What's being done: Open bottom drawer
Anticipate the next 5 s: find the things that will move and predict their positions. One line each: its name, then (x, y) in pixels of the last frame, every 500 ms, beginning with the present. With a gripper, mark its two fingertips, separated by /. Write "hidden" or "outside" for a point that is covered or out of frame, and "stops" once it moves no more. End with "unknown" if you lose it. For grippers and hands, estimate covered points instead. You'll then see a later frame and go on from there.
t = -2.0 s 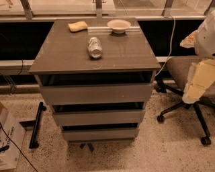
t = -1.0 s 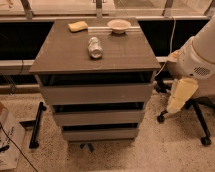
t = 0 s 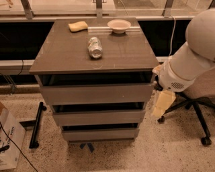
robot gripper with yellow fingers: (155, 116)/(153, 71) (137, 126)/(137, 80) (129, 130)/(132, 86) (122, 134)/(126, 91) (116, 138)/(122, 100) (114, 142)/(121, 107) (113, 144)/(120, 111) (112, 146)/(120, 114) (113, 148)/(121, 117) (114, 148)/(123, 120) (115, 148)/(125, 122)

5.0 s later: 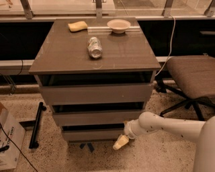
robot gripper with yellow fingers: (115, 148)/(125, 122) (114, 148)/(124, 123) (113, 149)/(123, 125) (114, 148)/(125, 126) (114, 147)/(126, 127) (114, 146)/(127, 127) (114, 144)/(127, 127) (114, 143)/(126, 127) (116, 140)/(126, 128) (117, 139)/(126, 128) (115, 142)/(126, 128)

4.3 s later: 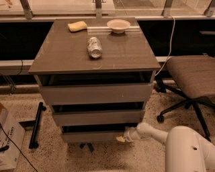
gray wooden drawer: (100, 129) (100, 129) (100, 130) (100, 130) (100, 131) (100, 133) (100, 134) (100, 134) (100, 137) stops
robot gripper with yellow fingers: (117, 138)/(126, 128) (116, 141)/(126, 128) (114, 144)/(126, 128) (113, 145)/(125, 128) (116, 142)/(124, 131) (118, 141)/(122, 135) (118, 142)/(121, 136) (118, 142)/(121, 136) (119, 147)/(122, 141) (116, 152)/(126, 138) (117, 153)/(128, 137)

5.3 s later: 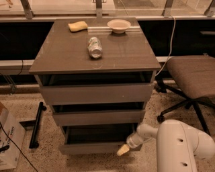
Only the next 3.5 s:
gray wooden drawer: (100, 137) (100, 140) (100, 145) (100, 143) (100, 143) (100, 143) (100, 144) (100, 145)
robot gripper with yellow fingers: (119, 154)/(129, 138) (121, 154)/(127, 143) (123, 161)/(129, 152) (122, 159)/(129, 149) (120, 162)/(132, 145) (120, 164)/(132, 146) (122, 168)/(133, 149) (124, 171)/(133, 151)

